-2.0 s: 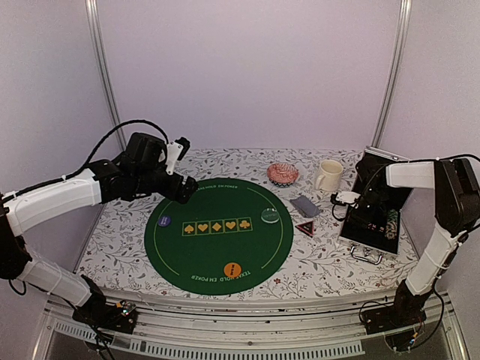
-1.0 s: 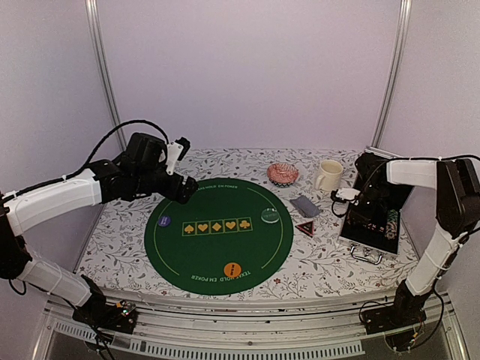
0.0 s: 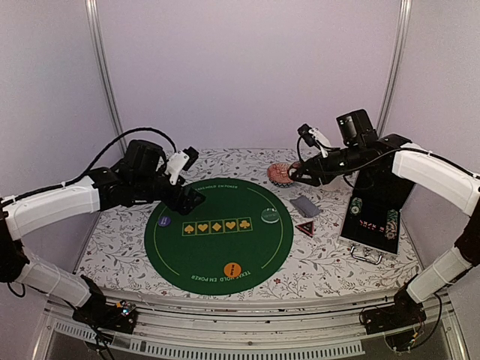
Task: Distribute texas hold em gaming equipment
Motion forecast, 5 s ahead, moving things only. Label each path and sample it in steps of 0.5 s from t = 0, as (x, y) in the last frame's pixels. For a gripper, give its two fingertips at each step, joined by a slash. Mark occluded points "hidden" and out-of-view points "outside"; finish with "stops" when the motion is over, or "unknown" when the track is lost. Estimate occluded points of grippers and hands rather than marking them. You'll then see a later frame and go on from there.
red and black poker chip stack: (295, 173) (278, 195) (262, 217) (251, 230) (251, 229) (251, 229) (243, 233) (226, 241) (214, 249) (213, 253) (213, 253)
robot's left gripper: (185, 182)/(205, 200) (231, 213)/(237, 252) (235, 226)/(238, 252) (234, 230)/(237, 245) (234, 230)/(237, 246) (235, 232)/(237, 247) (233, 240)/(236, 254) (226, 244)/(230, 256) (208, 251)/(215, 260) (210, 255)/(217, 263) (209, 254)/(218, 263)
robot's right gripper: (292, 177)/(300, 172) (247, 216)/(253, 216) (233, 241)/(239, 243) (232, 240)/(238, 242) (231, 241)/(237, 243) (232, 241)/(237, 244) (234, 242)/(240, 244) (237, 236)/(245, 240) (253, 222)/(263, 225) (259, 224)/(270, 224) (262, 219)/(273, 218)

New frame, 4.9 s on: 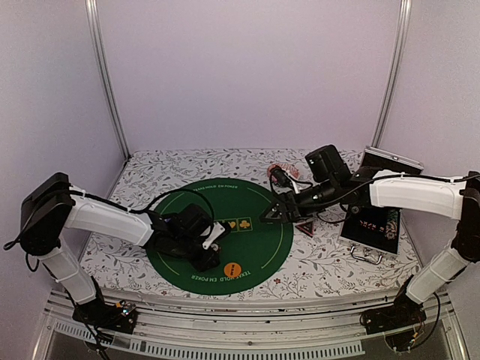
robot's left gripper: (210, 255)/(218, 263) (208, 252)/(222, 265) (205, 243)/(222, 261) (207, 205)/(228, 224) (179, 183)/(202, 200) (173, 188)/(195, 207) stops
robot's right gripper: (261, 219)/(272, 219) (264, 218)/(276, 217) (267, 213)/(279, 212) (306, 167)/(332, 161) (359, 222)/(373, 199) (389, 237)/(398, 215) (390, 236)/(396, 219) (390, 238)/(394, 224) (392, 240)/(396, 225) (389, 237)/(391, 226) (394, 231)/(397, 220)

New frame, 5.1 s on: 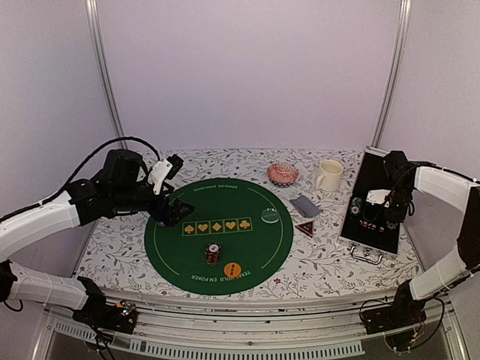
blue and white poker chip stack: hidden (306, 146) (258, 177) (230, 196) (213, 200) (206, 217) (205, 221) (205, 221) (205, 221) hidden hidden
robot's left gripper: (173, 190)/(194, 209) (175, 184)/(193, 204) (197, 172)/(214, 199) (216, 186)/(230, 216) (194, 192)/(214, 213) (179, 209)/(200, 222) (185, 218)/(204, 229) (198, 216)/(212, 225) (202, 220)/(210, 226) stops
robot's right gripper: (392, 219)/(395, 208) (315, 147)/(324, 140) (247, 172)/(255, 176) (222, 197)/(230, 201) (208, 198)/(215, 202) (199, 212)/(206, 218) (198, 217)/(205, 224) (199, 217)/(206, 224) (200, 217)/(207, 223) (200, 214)/(210, 224) (219, 204)/(231, 216)

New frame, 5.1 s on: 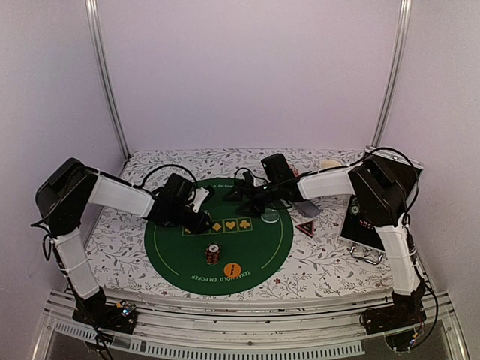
robot's left gripper: (203, 220)/(211, 225) (204, 221)/(212, 226) (201, 220)/(212, 228) (203, 222)/(212, 228) (196, 222)/(204, 228) (182, 217)/(191, 222) (171, 212)/(181, 216) (167, 211)/(176, 214) (160, 209)/(178, 215) (158, 194)/(181, 203) (150, 156)/(175, 164)
robot's right gripper: (224, 199)/(237, 211) (244, 178)/(258, 189) (250, 177)/(263, 187) (255, 176)/(268, 185) (261, 171)/(275, 181) (271, 166)/(284, 176) (275, 167)/(288, 176) (280, 168)/(294, 178) (283, 167)/(296, 176) (291, 155)/(306, 165) (314, 136)/(334, 140)

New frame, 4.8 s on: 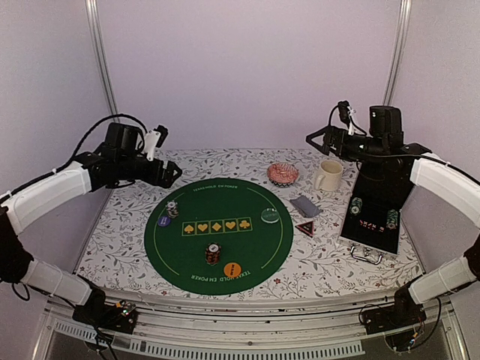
blue-backed deck of cards: (305, 206) (305, 206) (305, 206) (305, 206) (305, 206) (305, 206) (305, 206) (307, 205) (273, 211) (234, 218) (211, 224)
robot's left gripper: (157, 165)/(182, 174) (146, 151)/(172, 160) (150, 155)/(175, 165) (151, 158)/(175, 169) (152, 158)/(176, 170) (153, 159)/(177, 171) (154, 159)/(177, 171) (155, 159)/(178, 171) (163, 162)/(182, 173) (184, 195)/(195, 198) (198, 210)/(206, 213)
robot's right gripper: (307, 139)/(325, 145) (324, 144)/(345, 141) (313, 193)/(336, 187) (304, 210)/(325, 201) (299, 213)/(319, 204) (300, 216)/(317, 207) (300, 216)/(314, 208) (304, 213)/(315, 205) (295, 198)/(305, 188) (238, 213)/(242, 195) (225, 234)/(227, 214)

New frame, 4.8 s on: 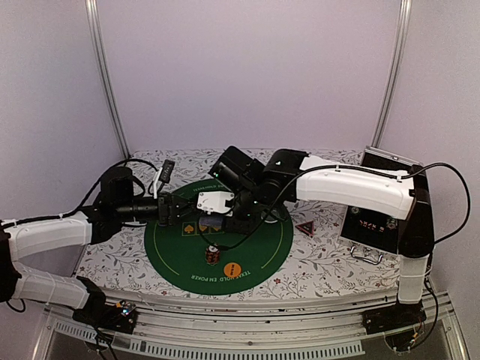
blue-backed deck of cards: (213, 221) (210, 227) (209, 227) (204, 227) (204, 222) (204, 216) (204, 211) (205, 211) (208, 206) stops
robot's left gripper: (194, 204)/(202, 207) (200, 214)/(206, 218) (206, 219)/(209, 221) (208, 220)/(210, 221) (208, 217)/(208, 218) (199, 206)/(199, 208) (197, 205)/(196, 206) (198, 204)/(197, 206) (200, 200)/(200, 202) stops
robot's right gripper: (227, 230)/(229, 211) (224, 235)/(226, 215) (224, 233)/(225, 213) (221, 235)/(221, 215) (222, 236)/(228, 197) (233, 199)/(243, 176) (219, 212)/(221, 205) (221, 213)/(224, 201) (214, 222)/(221, 176) (217, 222)/(218, 179) (216, 222)/(215, 190)

